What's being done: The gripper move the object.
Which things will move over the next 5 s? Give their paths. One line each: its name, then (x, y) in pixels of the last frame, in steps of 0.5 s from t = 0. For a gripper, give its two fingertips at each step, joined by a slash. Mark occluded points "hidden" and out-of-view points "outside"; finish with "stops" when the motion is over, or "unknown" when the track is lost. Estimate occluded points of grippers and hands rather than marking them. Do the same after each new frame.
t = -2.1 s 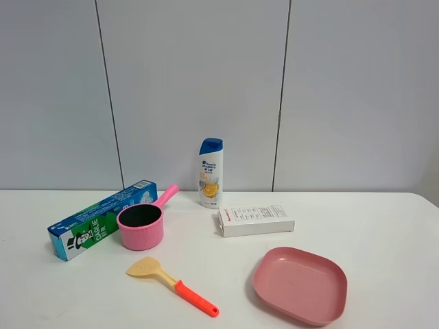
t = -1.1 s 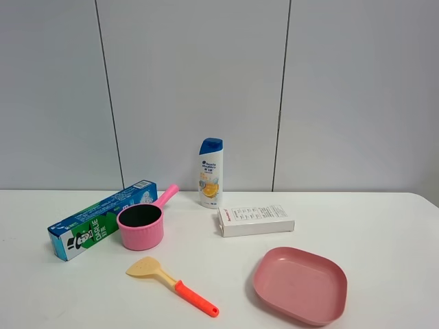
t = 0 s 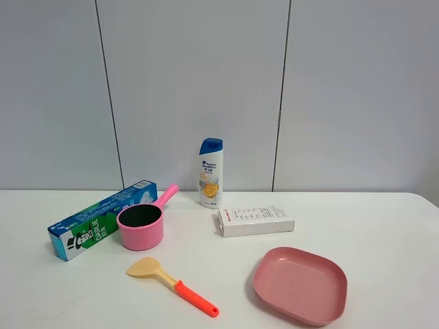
black robot gripper: outside outside outside (24, 75)/(69, 64) (101, 114)/(143, 117) (120, 142)/(159, 148) (139, 170)/(174, 180) (151, 190)/(184, 202) (154, 201)/(186, 212) (155, 208)/(185, 219) (153, 212)/(183, 223)

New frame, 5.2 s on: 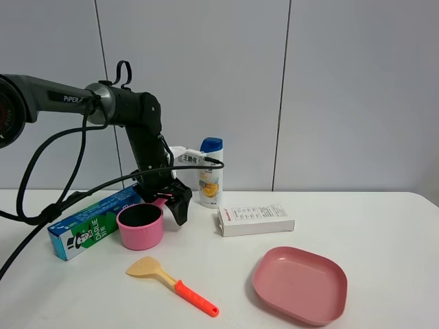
pink toy saucepan: (143, 223) (143, 223) (152, 218) (191, 196) (230, 174) (278, 219) (284, 251) (289, 256) (294, 258) (299, 273) (301, 278)
black robot gripper: (152, 213)/(182, 224) (159, 214)/(176, 221) (174, 209)/(183, 214) (218, 188)/(227, 193) (261, 167)/(272, 172) (311, 214)/(321, 219) (316, 248)/(325, 253) (321, 252)/(329, 256) (324, 252)/(334, 258) (317, 208)/(344, 233) (232, 97)/(266, 117)

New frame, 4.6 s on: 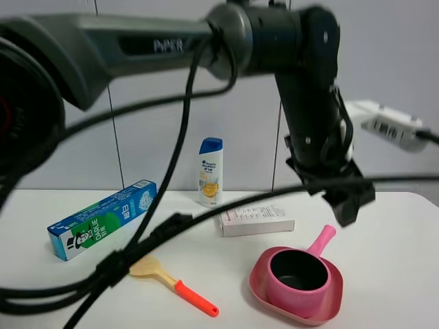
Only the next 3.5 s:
black robot gripper: (315, 194)/(347, 225) (199, 59)/(234, 76) (41, 55)/(69, 61) outside outside outside outside outside

